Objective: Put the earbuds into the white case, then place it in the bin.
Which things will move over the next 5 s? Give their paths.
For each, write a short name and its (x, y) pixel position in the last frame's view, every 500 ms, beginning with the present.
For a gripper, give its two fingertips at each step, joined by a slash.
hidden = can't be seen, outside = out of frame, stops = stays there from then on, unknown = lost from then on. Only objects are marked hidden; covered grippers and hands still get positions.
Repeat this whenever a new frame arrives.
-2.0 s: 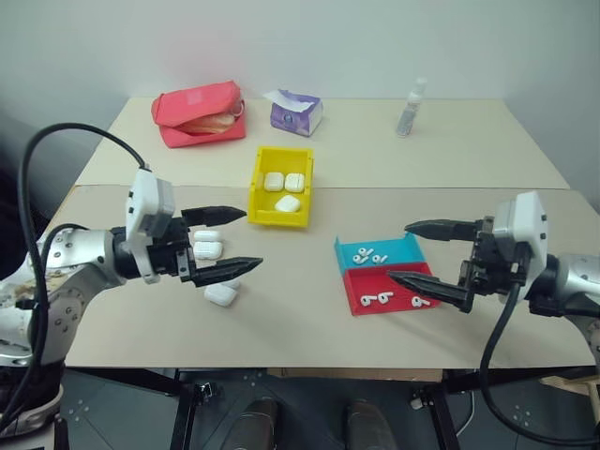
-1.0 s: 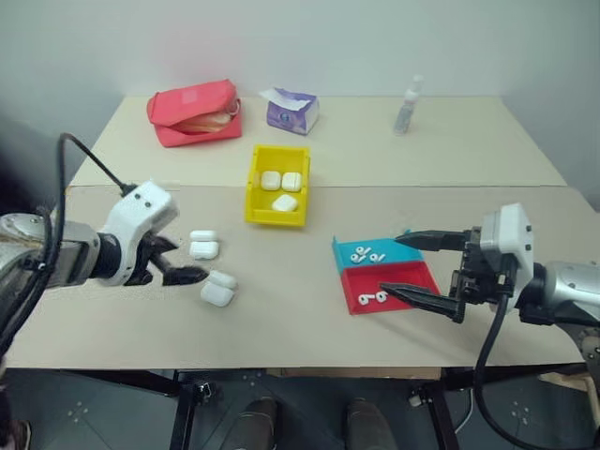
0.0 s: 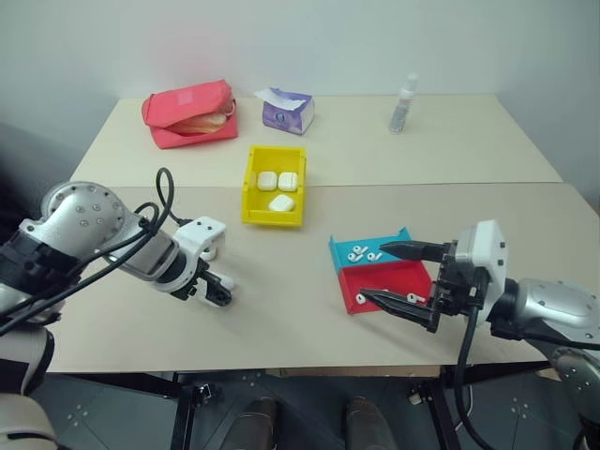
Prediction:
white earbud case: (217, 289) (217, 289) (219, 277) (233, 219) (265, 166) (323, 180) (327, 202) (324, 203) (322, 205) (322, 204) (325, 199)
white earbud: (381, 294) (381, 294) (381, 295) (384, 295) (386, 296) (381, 294) (380, 294) (380, 293) (379, 293) (380, 287) (390, 243)
left gripper: (230, 301)/(199, 280) (230, 307)/(202, 287) (232, 292)/(209, 278) (251, 235)/(227, 219) (287, 187)/(262, 165) (344, 215)/(318, 179) (345, 237)/(322, 198) (344, 239)/(320, 199) (342, 240)/(318, 201) (343, 240)/(318, 200) (345, 234)/(320, 195)
right gripper: (359, 291)/(379, 247) (357, 291)/(376, 248) (356, 293)/(375, 250) (363, 293)/(379, 247) (376, 300)/(388, 252) (386, 299)/(398, 257) (386, 296)/(392, 270) (383, 300)/(385, 277) (378, 301)/(380, 284) (378, 292)/(379, 283) (385, 248)/(387, 237)

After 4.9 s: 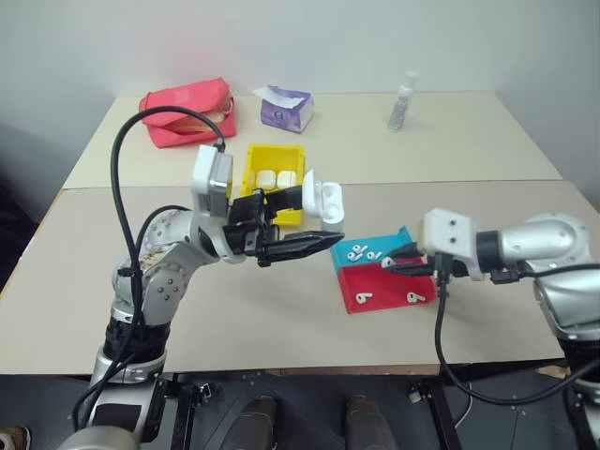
white earbud case: (324, 200) (328, 198) (332, 200) (336, 203) (336, 203) (324, 194) (311, 185) (301, 186) (295, 187) stops
white earbud: (387, 263) (400, 160) (378, 173) (356, 186) (341, 192) (328, 183) (316, 174) (305, 176) (299, 176) stops
left gripper: (345, 234)/(320, 196) (346, 232)/(323, 193) (349, 234)/(328, 195) (352, 236)/(332, 197) (352, 235)/(332, 197) (341, 224)/(320, 189) (330, 214)/(307, 181) (323, 216)/(298, 184) (319, 216)/(292, 185) stops
right gripper: (384, 268)/(385, 257) (390, 167)/(396, 157) (370, 177)/(378, 162) (350, 188)/(361, 167) (339, 199)/(355, 167) (349, 215)/(358, 182) (360, 232)/(362, 198) (357, 248)/(352, 228) (350, 254)/(349, 237) (343, 255)/(345, 239) (342, 254)/(344, 240)

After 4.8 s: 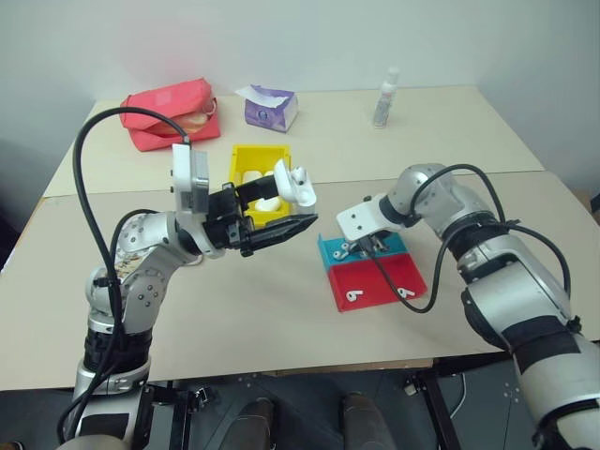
white earbud case: (295, 187) (294, 187) (294, 186) (303, 184) (321, 183) (328, 182) (328, 184) (328, 186) (345, 201) (350, 205) (302, 166)
white earbud: (299, 175) (298, 175) (298, 175) (307, 173) (326, 173) (333, 171) (333, 173) (333, 176) (349, 193) hidden hidden
white earbud: (348, 247) (347, 247) (351, 238) (368, 196) (369, 157) (338, 174) (337, 183) (337, 191) (353, 208) hidden hidden
left gripper: (319, 216)/(292, 184) (317, 216)/(290, 184) (317, 216)/(290, 183) (324, 214)/(300, 182) (340, 212)/(319, 180) (347, 213)/(325, 179) (345, 214)/(325, 181) (344, 216)/(325, 184) (360, 227)/(343, 194) (363, 226)/(345, 194) (319, 181)/(294, 160)
right gripper: (341, 255)/(344, 239) (342, 253)/(344, 242) (347, 244)/(348, 235) (364, 200)/(367, 188) (363, 159)/(370, 147) (334, 175)/(342, 165) (336, 191)/(345, 175) (338, 207)/(349, 186) (332, 170)/(336, 166) (325, 187)/(329, 182) (363, 190)/(367, 186)

